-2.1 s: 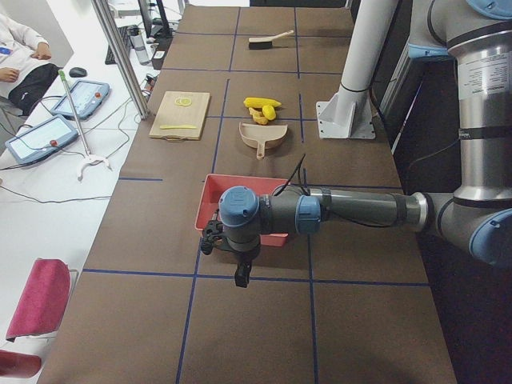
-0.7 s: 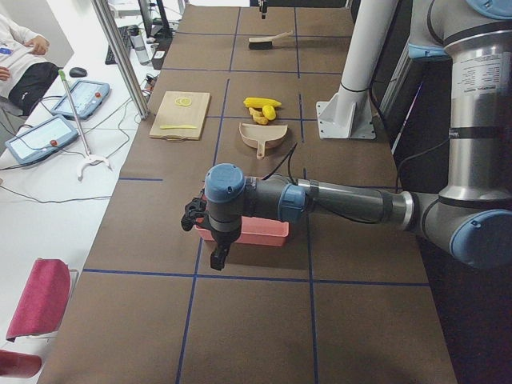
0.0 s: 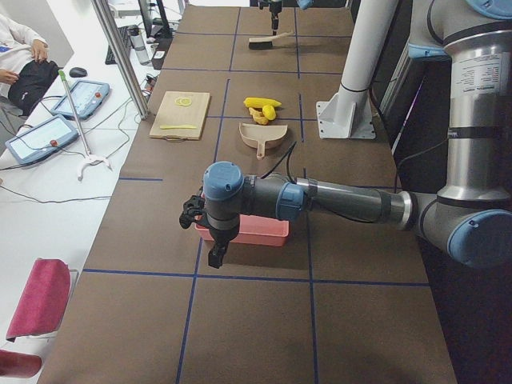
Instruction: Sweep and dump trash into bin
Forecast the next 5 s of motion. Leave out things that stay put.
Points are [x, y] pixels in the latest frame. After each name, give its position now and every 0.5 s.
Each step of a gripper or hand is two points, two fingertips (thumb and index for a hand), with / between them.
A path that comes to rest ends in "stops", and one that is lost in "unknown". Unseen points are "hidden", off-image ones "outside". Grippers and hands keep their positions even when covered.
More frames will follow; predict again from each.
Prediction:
beige hand brush with black bristles: [265, 42] [265, 42] [265, 42] [266, 42] [260, 43] [254, 44] [251, 51] [252, 53] stops
hand on the left: [17, 74]/[17, 79] [13, 71]/[13, 76] [9, 68]/[10, 73] [6, 64]/[7, 71] [11, 72]/[11, 78] [18, 81]/[17, 86] [21, 64]/[23, 70] [18, 65]/[21, 71] [12, 60]/[15, 66] stops
hand on the right: [33, 55]/[38, 62] [30, 52]/[34, 59] [28, 49]/[31, 56] [25, 46]/[28, 52] [33, 51]/[37, 57] [42, 58]/[47, 62] [19, 51]/[25, 57] [17, 52]/[22, 60] [19, 52]/[27, 59] [24, 53]/[31, 58] [29, 55]/[34, 60]
robot's left gripper: [219, 264]/[231, 237] [219, 264]/[231, 237] [219, 262]/[231, 236] [219, 261]/[231, 234] [212, 241]/[227, 216] [208, 197]/[229, 180] [213, 152]/[236, 142] [226, 131]/[248, 125] [237, 132]/[258, 128] [250, 135]/[269, 134] [254, 140]/[273, 139]
robot's right gripper: [274, 34]/[273, 28] [280, 39]/[278, 33] [281, 40]/[280, 37] [281, 40]/[280, 38] [276, 37]/[275, 35] [270, 43]/[270, 41] [268, 51]/[268, 48] [270, 53]/[269, 51] [271, 55]/[271, 53] stops

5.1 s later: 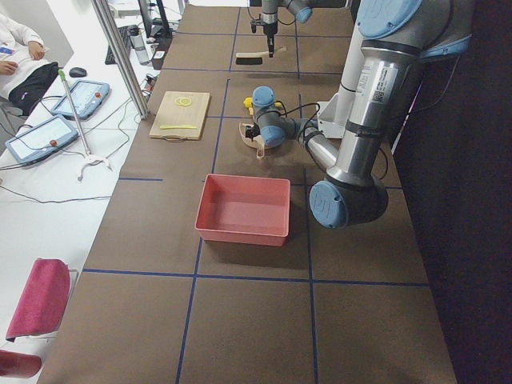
beige hand brush with black bristles: [254, 57] [255, 58] [255, 59] [255, 59] [255, 59] [255, 59] [255, 59] [256, 60] [258, 62] [262, 70] [266, 78]
robot's left gripper: [254, 140]/[273, 140] [255, 145]/[274, 145] [254, 150]/[273, 149] [257, 150]/[270, 149] [258, 150]/[265, 149] [254, 148]/[261, 148] [254, 146]/[261, 146] stops
robot's right gripper: [271, 56]/[271, 54] [272, 57]/[271, 55] [272, 58]/[272, 55] [272, 58]/[272, 56] [273, 58]/[272, 56] [273, 58]/[272, 56] [273, 58]/[272, 56] [273, 58]/[272, 56] [274, 60]/[273, 57] [279, 71]/[279, 69] [286, 83]/[286, 80]

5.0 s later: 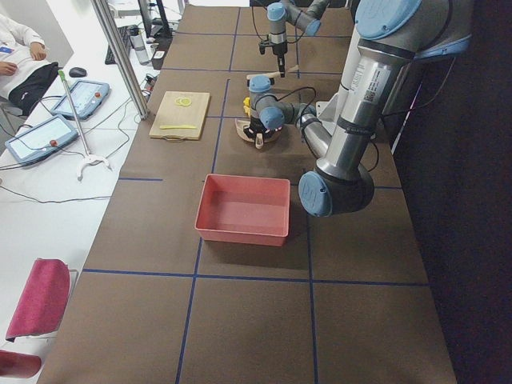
beige hand brush with black bristles: [266, 78] [270, 93] [269, 96] [269, 99] [269, 102] [270, 105] [271, 109] [272, 112] [273, 112] [274, 111] [275, 104]
yellow toy corn cob: [262, 102] [262, 103] [261, 105] [261, 106] [260, 110] [260, 113] [260, 117] [260, 121] stops
tan toy ginger root: [254, 115] [254, 115] [251, 115] [249, 115] [247, 117] [245, 119] [245, 122] [245, 125] stops
robot's right gripper: [286, 83]/[286, 81] [285, 91]/[285, 88] [285, 95]/[285, 92] [285, 99]/[285, 96] [284, 103]/[284, 100] [286, 105]/[286, 102] [287, 109]/[287, 106] [286, 115]/[286, 112] stops

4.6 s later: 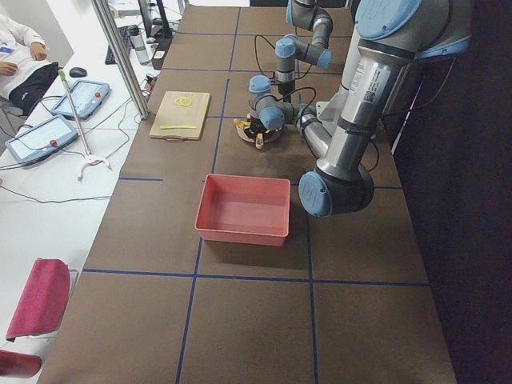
beige hand brush with black bristles: [274, 111] [275, 103] [273, 100] [271, 97] [269, 95] [267, 94] stops
beige dustpan: [258, 131] [258, 131] [258, 129] [257, 127] [257, 124] [254, 120] [244, 129] [230, 143] [217, 158] [216, 179] [215, 201]
yellow toy corn cob: [261, 122] [261, 122] [260, 121] [259, 118] [258, 116] [255, 112] [244, 120] [230, 133] [216, 146] [217, 167] [220, 189]
tan toy ginger root: [246, 126] [246, 126] [245, 124] [245, 122] [244, 120] [242, 116] [231, 125] [218, 139] [205, 154] hidden hidden
robot's left gripper: [257, 143]/[263, 143] [257, 143]/[263, 143] [257, 142]/[263, 142] [257, 142]/[263, 142] [256, 138]/[262, 137] [252, 130]/[259, 129] [242, 129]/[249, 128] [232, 143]/[240, 141] [223, 172]/[231, 170] [214, 202]/[223, 201] [209, 229]/[219, 229]
robot's right gripper: [288, 117]/[288, 115] [288, 115]/[287, 113] [289, 110]/[289, 107] [290, 104]/[289, 102] [285, 96]/[285, 93] stops

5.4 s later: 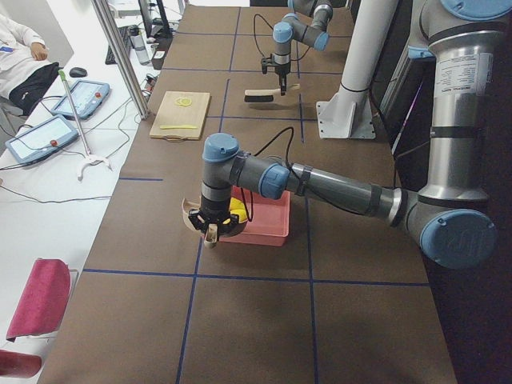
beige dustpan: [215, 220] [216, 221] [218, 220] [218, 184] [218, 147] [234, 137] [252, 132] [260, 131] stops
yellow toy corn cob: [222, 206] [235, 201] [250, 194] stops
hand on the right: [31, 55]/[36, 60] [31, 55]/[36, 60] [31, 55]/[36, 60] [31, 55]/[36, 60] [31, 55]/[36, 60] [32, 55]/[37, 60] [34, 55]/[39, 60] [37, 56]/[43, 61] [41, 58]/[48, 63] stops
robot's left gripper: [207, 238]/[217, 239] [206, 241]/[216, 243] [204, 231]/[214, 234] [205, 196]/[214, 197] [211, 166]/[221, 165] [236, 150]/[244, 150] [251, 146]/[259, 146] [258, 142]/[265, 142] [257, 141]/[265, 141] [256, 139]/[269, 138] [248, 135]/[267, 135]

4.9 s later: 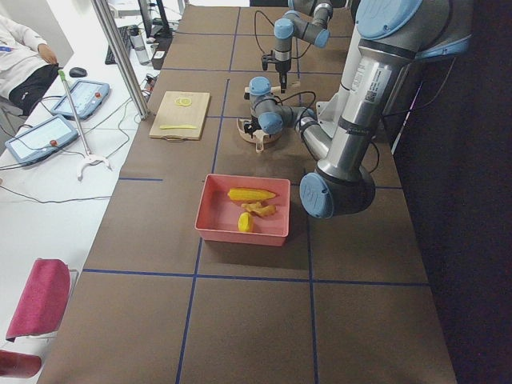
beige hand brush with black bristles: [266, 92] [265, 92] [264, 92] [263, 90] [261, 89] [261, 88] [260, 86] [258, 75] [253, 58] [256, 49] [262, 44]
robot's left gripper: [251, 136]/[270, 135] [236, 134]/[256, 133] [221, 146]/[242, 143] [211, 187]/[230, 175] [231, 248]/[237, 223] [237, 265]/[243, 237] [240, 266]/[245, 238] [244, 274]/[248, 245] [247, 277]/[251, 248] [248, 274]/[252, 245] [249, 270]/[252, 241]
robot's right gripper: [283, 92]/[283, 89] [283, 92]/[282, 89] [283, 91]/[282, 88] [282, 91]/[282, 88] [281, 89]/[280, 86] [280, 88]/[280, 85] [279, 87]/[279, 84] [273, 73]/[272, 70] [269, 53]/[269, 50] [274, 41]/[274, 38] [280, 41]/[280, 39]

